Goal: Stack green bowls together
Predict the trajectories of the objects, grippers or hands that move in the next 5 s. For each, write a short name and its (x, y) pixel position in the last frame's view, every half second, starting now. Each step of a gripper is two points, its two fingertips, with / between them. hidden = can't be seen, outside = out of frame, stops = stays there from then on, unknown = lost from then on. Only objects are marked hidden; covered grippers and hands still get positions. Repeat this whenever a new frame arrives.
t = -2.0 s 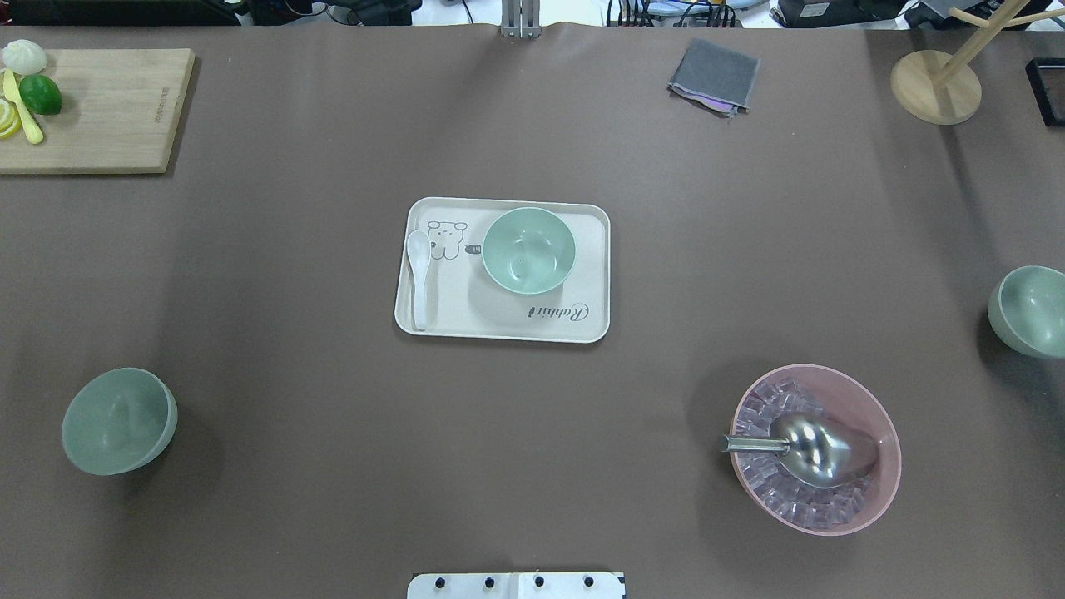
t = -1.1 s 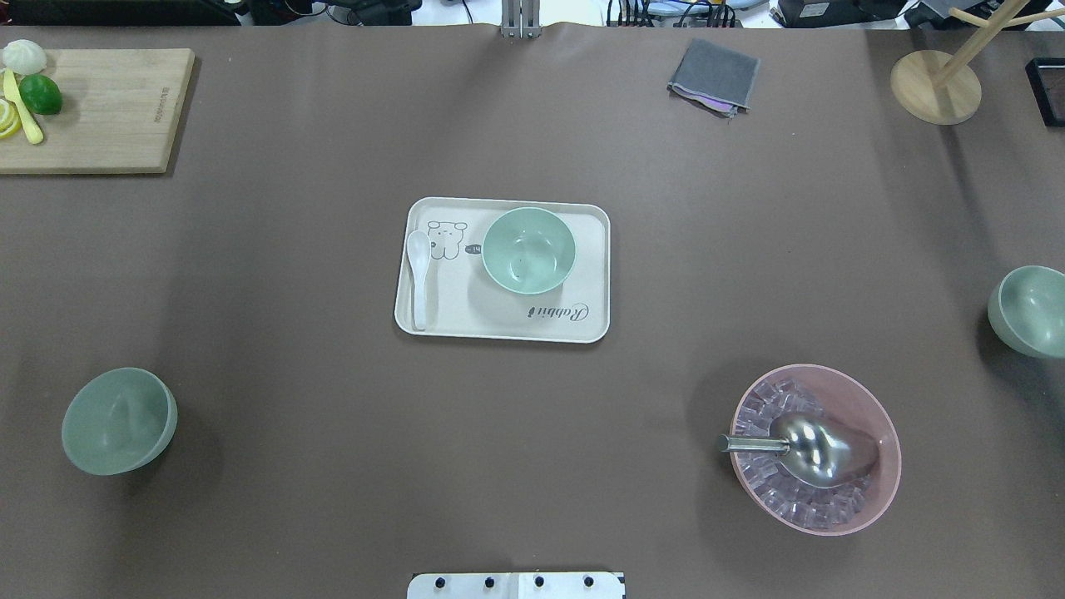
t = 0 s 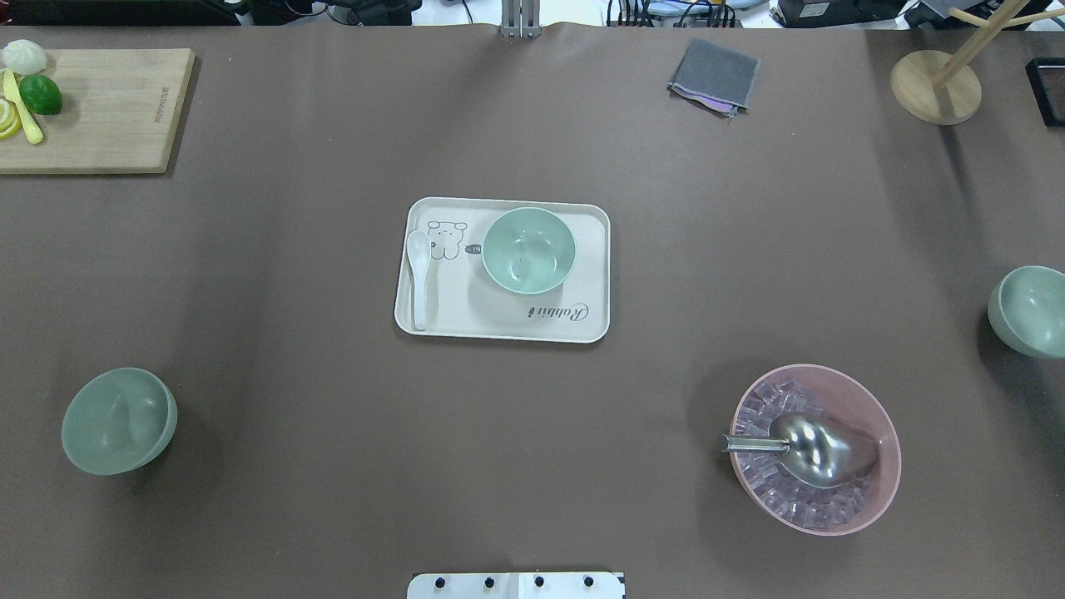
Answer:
green bowl: (1035, 311) (1035, 311) (1035, 311) (1035, 311) (1035, 310) (987, 261) (895, 190) (744, 166) (651, 173) (601, 186) (559, 202)
green bowl: (120, 421) (120, 421) (120, 421) (120, 421) (120, 421) (120, 421) (120, 421) (120, 421) (120, 421) (139, 423) (185, 403)
robot's left gripper: outside outside outside outside outside outside/(49, 247) (79, 293)/(135, 292) (44, 369)/(103, 372) (54, 408)/(107, 411) (95, 427)/(102, 427) (154, 407)/(156, 407)
robot's right gripper: outside outside outside (1048, 295)/outside (1055, 297)/outside (1023, 267)/(1027, 267) (923, 197)/(926, 198) (779, 179)/(782, 180) (689, 192)/(692, 193) (640, 202)/(644, 203) (605, 220)/(608, 221)

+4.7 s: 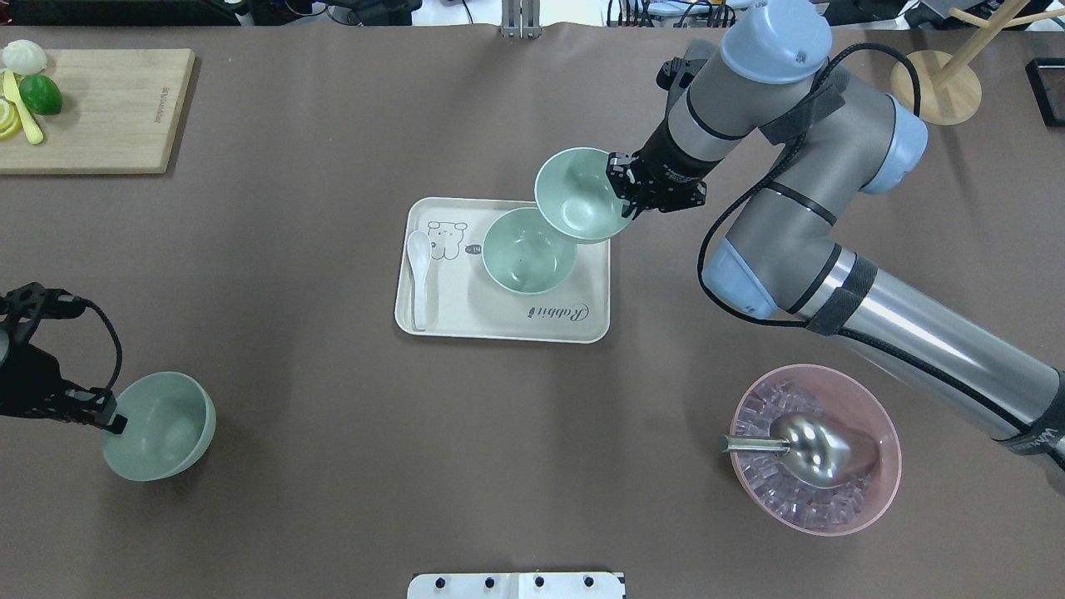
green bowl: (584, 195) (540, 208) (529, 233) (528, 248) stops
green bowl: (158, 426) (205, 385) (231, 348) (295, 290) (414, 217) (490, 204) (524, 215) (529, 236) stops
robot's left gripper: (119, 425)/(121, 426) (170, 390)/(172, 390) (187, 359)/(189, 359) (244, 307)/(246, 306) (373, 228)/(376, 228) (446, 217)/(449, 216) (480, 228)/(483, 228) (467, 237)/(491, 231) (374, 220)/(433, 204) (168, 202)/(227, 200) outside/(1, 223)
robot's right gripper: (626, 211)/(630, 212) (586, 226)/(590, 227) (564, 243)/(568, 244) (558, 245)/(590, 255) (649, 198)/(707, 218) (826, 173)/(882, 187) (920, 194)/(976, 200) (929, 197)/(985, 202) (936, 195)/(993, 200) (992, 183)/(1051, 184) (1045, 179)/outside

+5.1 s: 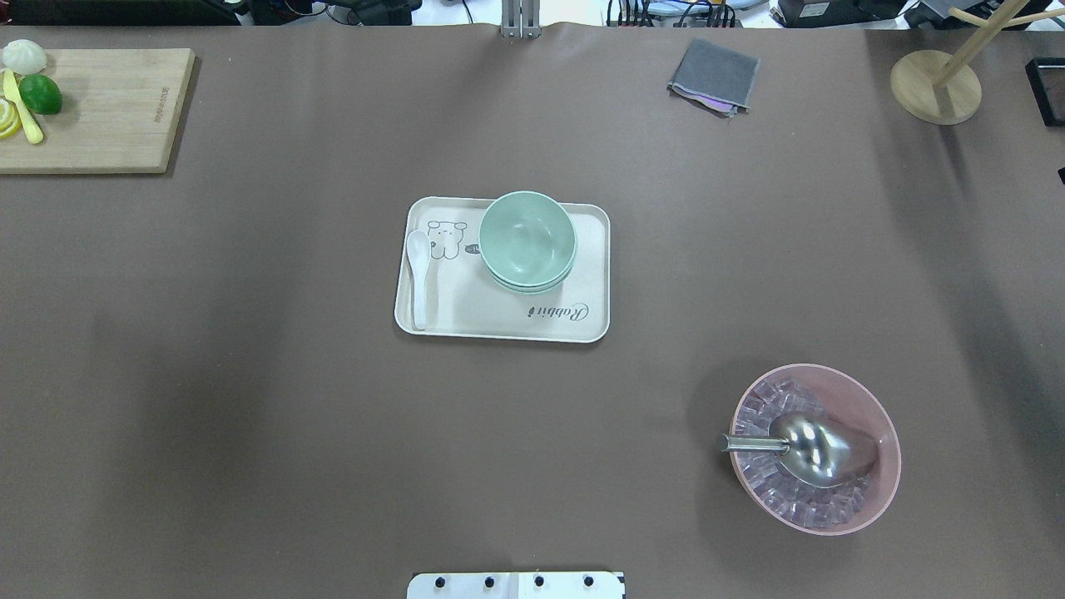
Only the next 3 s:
robot's right gripper: (1063, 180)/outside outside outside outside outside outside outside

